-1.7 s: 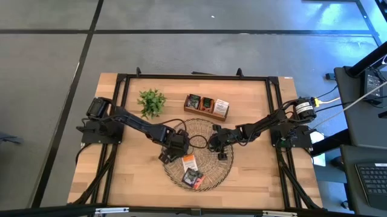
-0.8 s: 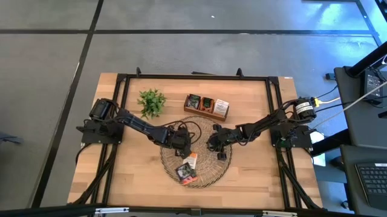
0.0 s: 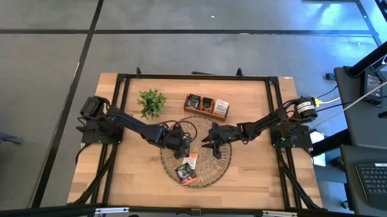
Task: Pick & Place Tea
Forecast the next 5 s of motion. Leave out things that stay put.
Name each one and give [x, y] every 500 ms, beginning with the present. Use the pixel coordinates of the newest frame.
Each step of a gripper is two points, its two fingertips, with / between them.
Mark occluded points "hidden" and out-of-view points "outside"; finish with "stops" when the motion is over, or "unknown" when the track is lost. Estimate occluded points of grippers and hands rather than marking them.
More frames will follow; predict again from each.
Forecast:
black tea bag: hidden hidden hidden [190, 142] [190, 142] [191, 142] [191, 142] [192, 139] [194, 123] [196, 108] [195, 102]
robot's left gripper: [177, 140]/[180, 143] [179, 142]/[180, 143] [184, 143]/[184, 143] [185, 143]/[185, 143] [185, 143]/[185, 143] [185, 143]/[185, 143] [185, 144]/[185, 144] [185, 143]/[185, 143] [186, 143]/[186, 143] [180, 147]/[180, 147] [178, 140]/[178, 140]
robot's right gripper: [202, 146]/[202, 142] [199, 145]/[200, 142] [200, 144]/[201, 141] [199, 146]/[204, 140] [196, 147]/[201, 141] [191, 149]/[196, 143] [193, 146]/[195, 144] [194, 143]/[194, 143] [201, 134]/[201, 134] [205, 102]/[205, 102] [202, 100]/[202, 100]

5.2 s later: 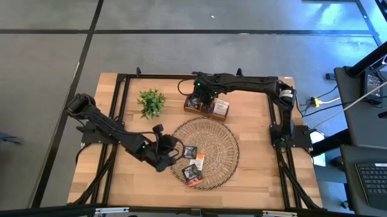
black tea bag: [189, 153] [189, 153] [189, 153] [189, 153] [189, 153] [189, 153] [190, 153] [191, 153] [192, 153] [193, 152] [194, 140]
robot's left gripper: [178, 140]/[178, 140] [178, 139]/[178, 140] [178, 139]/[178, 140] [179, 143]/[180, 144] [184, 150]/[184, 150] [188, 156]/[188, 156] [188, 155]/[188, 156] [189, 155]/[189, 155] [189, 154]/[189, 154] [190, 153]/[190, 153] [181, 146]/[181, 147]
robot's right gripper: [202, 101]/[202, 101] [201, 102]/[202, 100] [200, 102]/[201, 98] [203, 135]/[202, 132] [202, 149]/[201, 146] [200, 153]/[200, 146] [196, 154]/[198, 149] [195, 153]/[198, 149] [195, 152]/[196, 149] [195, 148]/[195, 148] [198, 140]/[198, 140]

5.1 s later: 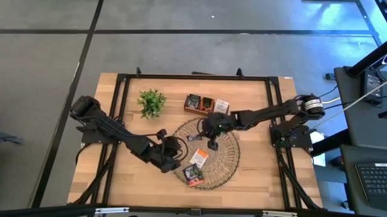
black tea bag: [195, 137] [195, 138] [195, 140] [195, 137] [195, 136] [195, 134] [195, 132] [193, 129] stops
robot's left gripper: [181, 145]/[181, 146] [182, 137]/[185, 142] [189, 136]/[192, 142] [191, 137]/[193, 142] [192, 140]/[192, 141] [193, 138]/[193, 138] [190, 131]/[190, 131] [189, 128]/[189, 128] stops
robot's right gripper: [199, 136]/[199, 136] [201, 136]/[201, 136] [199, 140]/[199, 140] [198, 141]/[198, 141] [198, 141]/[198, 139] [206, 136]/[206, 128] [202, 134]/[202, 126] [200, 134]/[200, 125] [199, 131]/[199, 123] [196, 129]/[195, 124] [196, 128]/[196, 126]

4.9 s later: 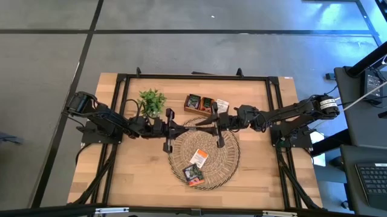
black tea bag: [192, 128] [192, 126] [195, 105] [194, 104] stops
robot's left gripper: [189, 129]/[189, 129] [189, 126]/[189, 127] [179, 118]/[182, 123] [179, 123]/[181, 128] [179, 123]/[181, 128] [179, 123]/[181, 129] [181, 128]/[183, 133] [182, 151]/[181, 156] [183, 153]/[181, 157] [196, 165]/[196, 165] [196, 164]/[196, 164]
robot's right gripper: [196, 128]/[196, 125] [196, 125]/[196, 125] [197, 105]/[197, 105] [195, 98]/[195, 98] [195, 99]/[195, 99] [196, 97]/[197, 95] [190, 117]/[189, 114] [196, 139]/[195, 135] [206, 155]/[204, 151] stops

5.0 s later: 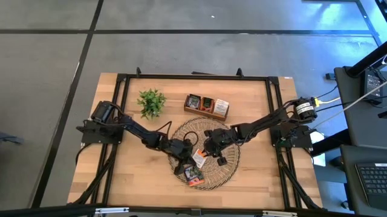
round woven placemat: [204, 153] [204, 153] [205, 156] [207, 159] [208, 163] [208, 166] [208, 170] [208, 170] [206, 166] [207, 161] [206, 162]
black and purple tea bag: [192, 172] [192, 172] [190, 171] [187, 169] [188, 162] [188, 156] [188, 149] [190, 148] [189, 145] [190, 140] [189, 140]
orange tea bag: [195, 177] [195, 177] [191, 176] [186, 174] [185, 166] [185, 158] [184, 151] [185, 150] [183, 146] [184, 142] [183, 142]
robot's left gripper: [196, 164]/[196, 164] [195, 164]/[195, 164] [196, 163]/[196, 163] [196, 160]/[196, 160] [199, 150]/[199, 150] [201, 148]/[201, 148] [196, 170]/[196, 170] [198, 172]/[198, 172] [196, 165]/[196, 165] [198, 161]/[198, 161] [199, 163]/[199, 163]
robot's right gripper: [204, 157]/[202, 153] [204, 157]/[202, 154] [204, 158]/[202, 155] [207, 164]/[206, 161] [208, 171]/[206, 168] [205, 168]/[203, 165] [205, 164]/[203, 160] [205, 163]/[203, 160] [206, 165]/[204, 162] [206, 169]/[204, 166] [207, 164]/[206, 161]

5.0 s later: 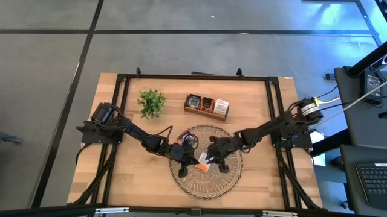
white and orange tea bag: [204, 162] [204, 163] [205, 163] [205, 163] [205, 162] [206, 162] [209, 147] [217, 118] [220, 108] stops
robot's left gripper: [199, 163]/[199, 163] [202, 166]/[202, 166] [201, 168]/[201, 168] [200, 168]/[200, 168] [200, 167]/[200, 167] [200, 167]/[200, 167] [197, 165]/[197, 165] [199, 149]/[199, 149] stops
robot's right gripper: [207, 164]/[206, 161] [211, 160]/[211, 156] [208, 162]/[209, 155] [208, 160]/[210, 154] [208, 163]/[209, 158] [209, 160]/[209, 159] [211, 151]/[211, 151] [223, 110]/[224, 110] [225, 106]/[225, 106] [224, 107]/[224, 107] [221, 112]/[221, 112]

